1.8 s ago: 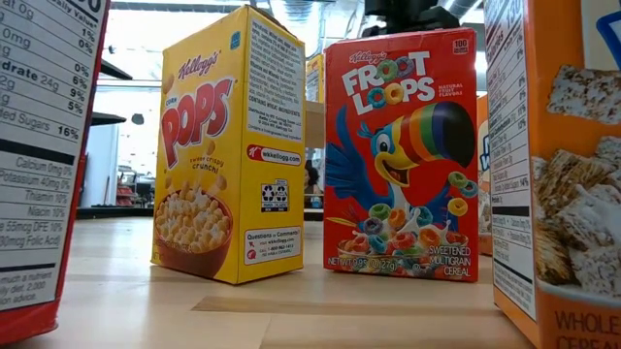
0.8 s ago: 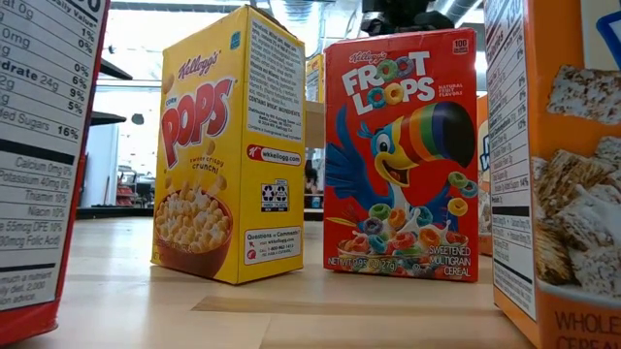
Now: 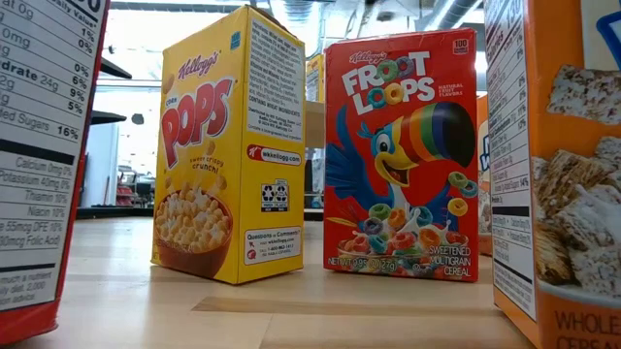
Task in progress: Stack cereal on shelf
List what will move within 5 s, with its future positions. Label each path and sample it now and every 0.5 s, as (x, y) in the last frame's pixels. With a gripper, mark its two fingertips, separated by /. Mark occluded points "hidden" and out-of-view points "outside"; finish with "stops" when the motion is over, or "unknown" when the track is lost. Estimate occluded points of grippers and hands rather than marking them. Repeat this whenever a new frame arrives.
robot's left gripper: (134, 109)/(135, 72) (134, 109)/(135, 72) (132, 105)/(131, 65) (131, 102)/(128, 62) (130, 100)/(126, 58) stops
robot's right gripper: outside/(368, 1) outside outside outside (512, 14)/(541, 42) (483, 65)/(521, 72) (478, 106)/(521, 110) (469, 72)/(510, 86) (474, 81)/(518, 97) (472, 94)/(519, 111) (481, 113)/(526, 129)

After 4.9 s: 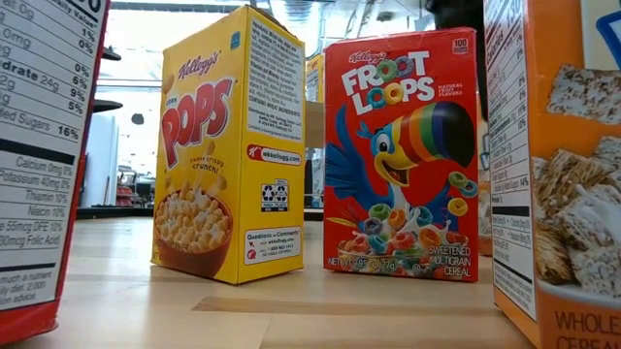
orange Mini-Wheats cereal box: (507, 174) (507, 175) (513, 159) (448, 110) (371, 56) (315, 21) (317, 38) (318, 51) (317, 57) stops
robot's left gripper: (129, 99)/(124, 56) (129, 99)/(124, 56) (129, 99)/(124, 56) (130, 100)/(126, 58) (132, 104)/(130, 63) (133, 107)/(133, 68) stops
robot's right gripper: (487, 120)/(531, 133) (485, 111)/(523, 124) (481, 79)/(491, 90) outside outside outside/(314, 2) (322, 10)/(314, 17) (321, 12)/(308, 23) (307, 16)/(297, 24) outside outside

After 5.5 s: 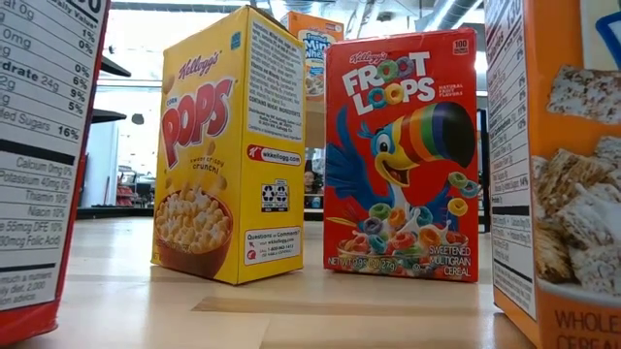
orange Mini-Wheats cereal box: (313, 58) (313, 58) (307, 57) (290, 55) (290, 55) (290, 55) (288, 55) stops
robot's right gripper: outside (370, 14)/(370, 17) (334, 58)/(334, 60) (317, 62)/(317, 63) (323, 23)/(323, 24) (285, 44)/(285, 45) (279, 49)/(280, 51) (297, 52)/(297, 55) (313, 12)/(314, 19) outside outside

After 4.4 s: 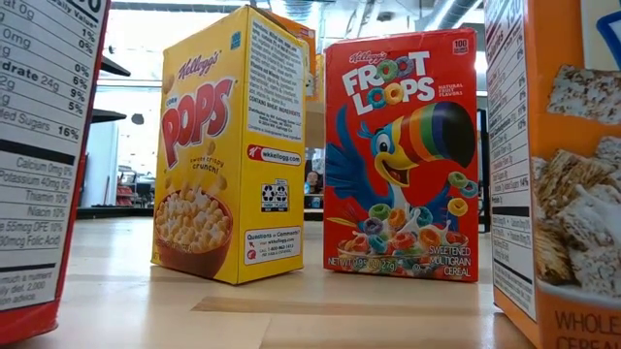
orange Mini-Wheats cereal box: (587, 150) (587, 150) (587, 150) (587, 150) (602, 147) (577, 77) (414, 16) (358, 17) (337, 32) (321, 40) (316, 36)
red Froot Loops cereal box: (401, 156) (401, 156) (401, 156) (401, 156) (401, 156) (401, 156) (393, 182) (386, 201) (379, 216) (375, 225) (375, 225)
robot's right gripper: outside outside outside outside/(590, 6) outside/(581, 56) outside outside outside (339, 5)/(330, 14) (332, 6)/(323, 13) (327, 2)/(318, 9)

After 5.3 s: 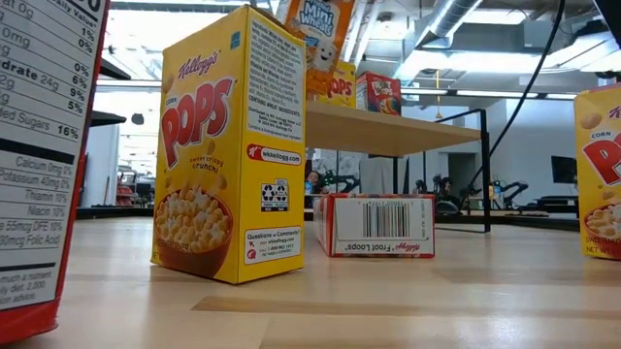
orange Mini-Wheats cereal box: (316, 36) (316, 38) (316, 38) (316, 36) (315, 39) (314, 45) (307, 46) (316, 47) (329, 62) (314, 58) (299, 54)
robot's right gripper: (327, 2)/(318, 9) (327, 3)/(318, 12) (327, 3)/(318, 12) (327, 1)/(318, 11) (328, 2)/(318, 12) (327, 17)/(317, 26) (331, 22)/(317, 33) (331, 15)/(319, 24) (329, 10)/(320, 20) outside (366, 43)/(365, 44)

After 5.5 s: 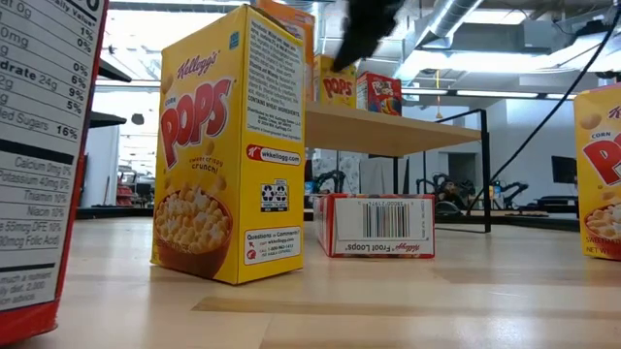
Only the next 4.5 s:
robot's left gripper: (134, 112)/(135, 75) (134, 112)/(135, 76) (134, 112)/(135, 76) (134, 113)/(136, 78) (134, 113)/(136, 78) (134, 114)/(136, 79) (134, 114)/(136, 79) (134, 114)/(137, 80) (134, 105)/(136, 70) outside
robot's right gripper: (334, 69)/(333, 71) (336, 55)/(336, 55) (319, 55)/(319, 56) (309, 48)/(310, 49) (303, 40)/(303, 41) (311, 47)/(311, 48) (307, 59)/(307, 60) outside outside outside

